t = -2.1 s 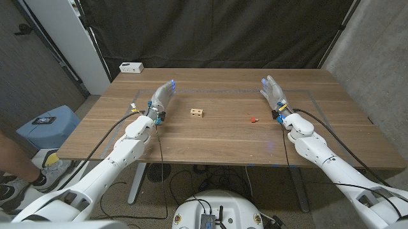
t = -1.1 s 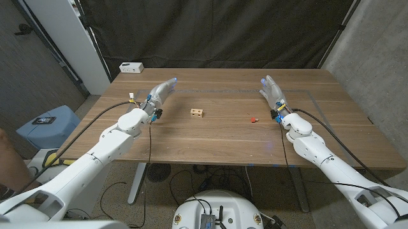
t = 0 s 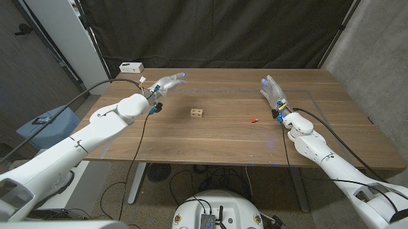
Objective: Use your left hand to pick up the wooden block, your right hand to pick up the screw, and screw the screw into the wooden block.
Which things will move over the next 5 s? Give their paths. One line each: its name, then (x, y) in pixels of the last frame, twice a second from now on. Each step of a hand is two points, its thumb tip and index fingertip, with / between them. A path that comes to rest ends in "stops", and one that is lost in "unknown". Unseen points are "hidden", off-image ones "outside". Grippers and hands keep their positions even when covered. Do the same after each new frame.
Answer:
left robot hand: (186, 82)/(184, 74) (189, 85)/(188, 76) (192, 89)/(193, 78) (193, 94)/(196, 82) (193, 98)/(197, 84) (193, 102)/(197, 88) (194, 107)/(199, 92) (194, 112)/(200, 98) (194, 114)/(200, 102) (193, 116)/(200, 106) (193, 117)/(201, 108)

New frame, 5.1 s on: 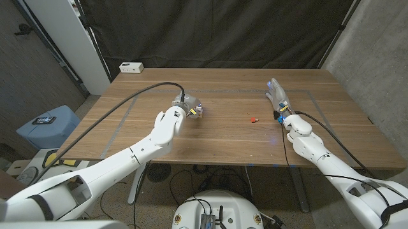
wooden block with holes: (197, 113) (197, 113) (197, 113) (197, 113) (197, 113) (197, 113) (197, 112) (198, 110) (200, 104) (205, 99) (210, 95)
left robot hand: (193, 118)/(201, 108) (194, 118)/(201, 109) (194, 118)/(201, 110) (194, 118)/(201, 110) (195, 117)/(201, 110) (195, 117)/(200, 111) (196, 116)/(200, 110) (197, 114)/(201, 107) (199, 108)/(202, 102) (204, 103)/(206, 96) (209, 101)/(210, 92)

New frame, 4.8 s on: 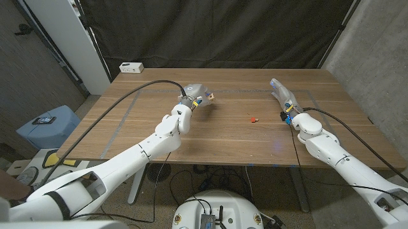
wooden block with holes: (208, 97) (212, 94) (215, 90) (216, 86) (218, 83) (219, 82) (220, 81) (220, 80) (222, 80) stops
left robot hand: (207, 102)/(209, 94) (211, 99)/(212, 91) (213, 94)/(213, 87) (215, 90)/(215, 83) (217, 88)/(217, 81) (219, 87)/(218, 80) (220, 86)/(219, 79) (220, 85)/(219, 78) (222, 85)/(220, 78) stops
right robot hand: (272, 94)/(272, 82) (275, 93)/(270, 82) (271, 90)/(268, 82) (264, 86)/(268, 81) (262, 92)/(267, 84) (261, 95)/(265, 85) (262, 99)/(263, 87) (262, 103)/(261, 89) (262, 108)/(259, 93) (262, 114)/(257, 97) (261, 118)/(256, 101)

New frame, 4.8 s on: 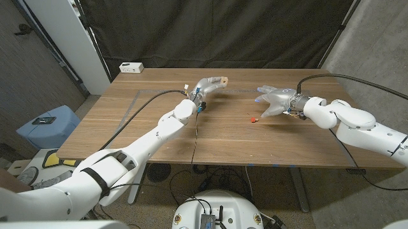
right robot hand: (262, 117)/(256, 100) (260, 119)/(255, 103) (258, 121)/(253, 106) (257, 121)/(252, 107) (256, 122)/(252, 110) (255, 123)/(251, 111) (254, 123)/(250, 113) (254, 124)/(249, 114) stops

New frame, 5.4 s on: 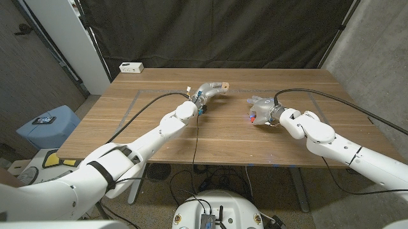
wooden block with holes: (225, 86) (226, 87) (226, 87) (226, 88) (227, 89) (227, 89) (229, 89) (230, 90) (232, 89) (234, 88) (237, 88)
red-headed screw: (254, 120) (253, 120) (253, 119) (253, 119) (254, 118) (254, 114) (255, 110) (255, 105) (256, 100) (255, 94) (255, 88)
left robot hand: (224, 90)/(224, 84) (224, 91)/(224, 85) (225, 92)/(224, 85) (225, 92)/(225, 86) (226, 92)/(225, 86) (227, 92)/(226, 87) (228, 93)/(227, 87) (229, 93)/(229, 87) (231, 93)/(231, 87) (234, 92)/(233, 86) (236, 91)/(235, 86)
right robot hand: (253, 123)/(251, 116) (253, 123)/(250, 116) (252, 123)/(250, 116) (253, 122)/(250, 116) (253, 121)/(251, 114) (254, 118)/(252, 111) (254, 113)/(253, 106) (254, 108)/(255, 102) (253, 103)/(256, 96) (253, 97)/(256, 91) (252, 90)/(257, 85)

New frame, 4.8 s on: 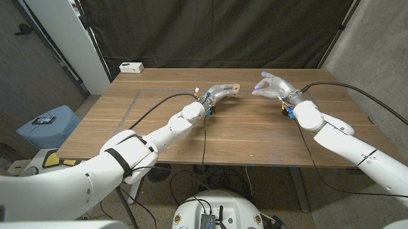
wooden block with holes: (236, 88) (238, 87) (240, 87) (243, 85) (243, 85) (243, 86) (244, 87) (244, 88) (244, 88) stops
red-headed screw: (255, 91) (256, 85) (254, 80) (254, 77) (254, 74) (254, 71) (252, 69) (250, 69) (248, 70) (245, 73) (244, 74)
left robot hand: (235, 92)/(235, 86) (238, 91)/(237, 85) (240, 90)/(238, 85) (243, 90)/(242, 83) (243, 90)/(242, 83) (243, 91)/(241, 84) (244, 92)/(242, 85) (244, 93)/(242, 86) (245, 94)/(242, 87) stops
right robot hand: (252, 93)/(256, 88) (252, 86)/(257, 81) (252, 80)/(257, 77) (251, 76)/(256, 73) (252, 73)/(257, 70) (252, 69)/(257, 67) (249, 69)/(255, 66) (247, 69)/(252, 67) (245, 70)/(251, 67) (242, 72)/(248, 70) (240, 73)/(247, 71)

